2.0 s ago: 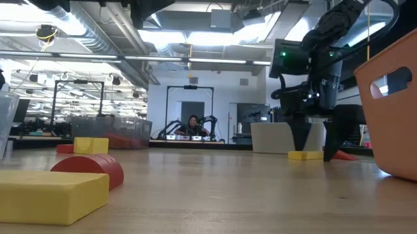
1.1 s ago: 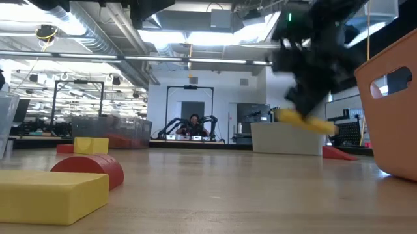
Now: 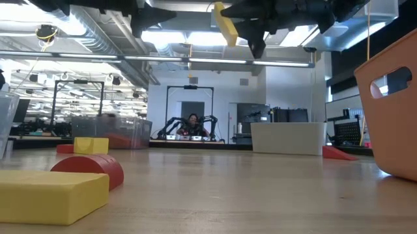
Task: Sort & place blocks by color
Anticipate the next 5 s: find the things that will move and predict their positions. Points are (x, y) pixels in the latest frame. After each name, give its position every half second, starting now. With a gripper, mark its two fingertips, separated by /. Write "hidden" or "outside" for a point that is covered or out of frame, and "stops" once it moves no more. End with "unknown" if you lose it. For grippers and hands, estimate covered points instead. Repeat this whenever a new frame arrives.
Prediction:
flat yellow block: (225, 24) (223, 16) (220, 8) (217, 4) (214, 8) (214, 10) (213, 11) (209, 12) (182, 11) (143, 8) hidden
robot's left gripper: (177, 13)/outside (181, 23)/(182, 2) (197, 22)/outside (212, 19)/outside (214, 10)/outside (229, 25)/(233, 1) (228, 16)/outside (226, 17)/(227, 6) (201, 14)/(202, 5) (162, 10)/(160, 0) (8, 4)/outside
robot's right gripper: (222, 17)/(221, 28) (220, 9)/(219, 20) outside/(218, 4) outside/(211, 4) outside/(210, 7) outside/(211, 8) outside/(210, 6) outside/(211, 7) outside/(230, 13) outside/(236, 18) (236, 13)/(238, 31)

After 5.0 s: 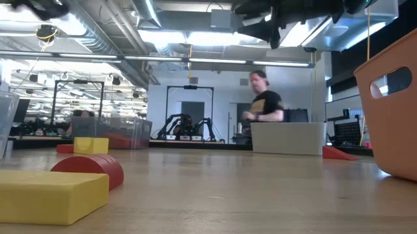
small yellow block: (91, 146) (91, 146) (91, 146) (91, 146) (91, 146) (91, 146) (91, 146) (101, 133) (111, 120) (121, 107) hidden
robot's left gripper: (8, 4)/outside outside outside outside (94, 98)/(113, 97) (101, 125)/(123, 126) (88, 133)/(113, 136) (92, 142)/(118, 143) (96, 144)/(108, 145) (133, 102)/(134, 102) outside
robot's right gripper: (236, 13)/(238, 31) (237, 22)/(240, 38) (237, 23)/(240, 38) (237, 23)/(240, 38) (237, 26)/(242, 42) (238, 31)/(244, 46) (241, 40)/(248, 53) (245, 52)/(254, 65) stops

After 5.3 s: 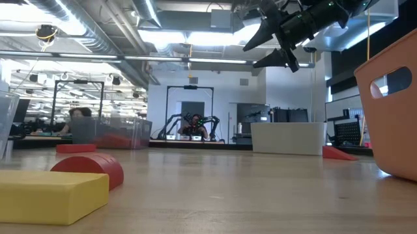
yellow rectangular block: (51, 196) (51, 196) (51, 196) (51, 196) (51, 196) (51, 196) (51, 196) (31, 31) hidden hidden hidden
red half-cylinder block: (85, 173) (85, 173) (85, 173) (85, 173) (85, 173) (85, 173) (90, 173) (94, 172) stops
robot's left gripper: outside outside outside outside (7, 86)/outside (47, 158)/outside (31, 199)/outside outside outside outside outside
robot's right gripper: (244, 51)/(254, 66) (244, 50)/(254, 65) (240, 38)/(247, 54) (240, 34)/(244, 50) (240, 35)/(245, 50) (241, 39)/(247, 54) (241, 40)/(247, 54) (241, 40)/(248, 54) (239, 36)/(246, 51) (240, 38)/(248, 54) (241, 40)/(249, 55)

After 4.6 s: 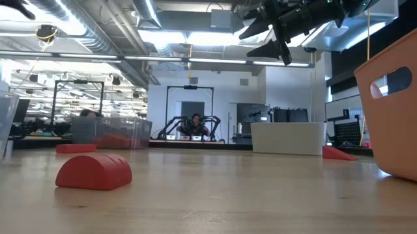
flat red block: (76, 148) (76, 148) (76, 148) (76, 148) (76, 148) (76, 148) (102, 115) (145, 60) (180, 65) (196, 64) (197, 64)
robot's left gripper: outside outside outside (91, 76)/(109, 73) (79, 128)/(100, 129) (60, 152)/(83, 154) (73, 148)/(81, 149) (146, 61)/(150, 57) (178, 70)/(180, 68) (195, 69)/(196, 67) (196, 69)/(198, 66)
robot's right gripper: (240, 38)/(248, 54) (241, 40)/(249, 55) (239, 36)/(246, 52) (239, 38)/(246, 54) (239, 40)/(246, 56) (239, 41)/(246, 57) (239, 41)/(246, 57) (242, 17)/(240, 39) (226, 32)/(235, 61) (205, 47)/(217, 76) (202, 54)/(211, 77)

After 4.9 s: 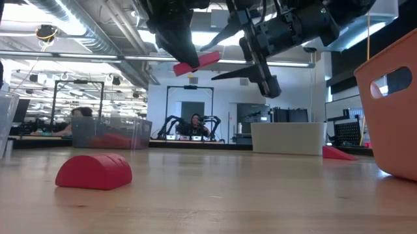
flat red block: (197, 64) (198, 64) (214, 70) hidden hidden hidden hidden hidden hidden hidden hidden
robot's left gripper: (196, 69)/(197, 67) (199, 68)/(201, 66) (179, 36)/(183, 19) outside outside outside outside outside stops
robot's right gripper: (201, 52)/(212, 78) (205, 58)/(207, 65) (220, 61)/(223, 67) outside outside outside outside outside outside outside outside

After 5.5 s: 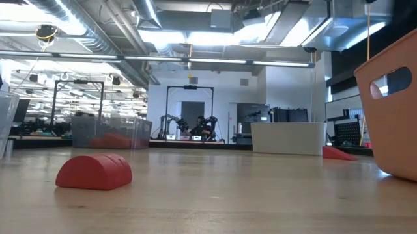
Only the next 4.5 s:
red wedge block: (337, 153) (337, 153) (337, 153) (338, 154) (338, 155) (339, 155) (313, 110) (323, 35) hidden hidden
robot's right gripper: (397, 24)/(406, 44) (330, 117)/(345, 122) (314, 139)/(327, 140) (317, 147)/(331, 146) (326, 151)/(331, 150) (344, 162)/(345, 159) (331, 145)/(332, 146) (293, 19)/(291, 29) outside outside

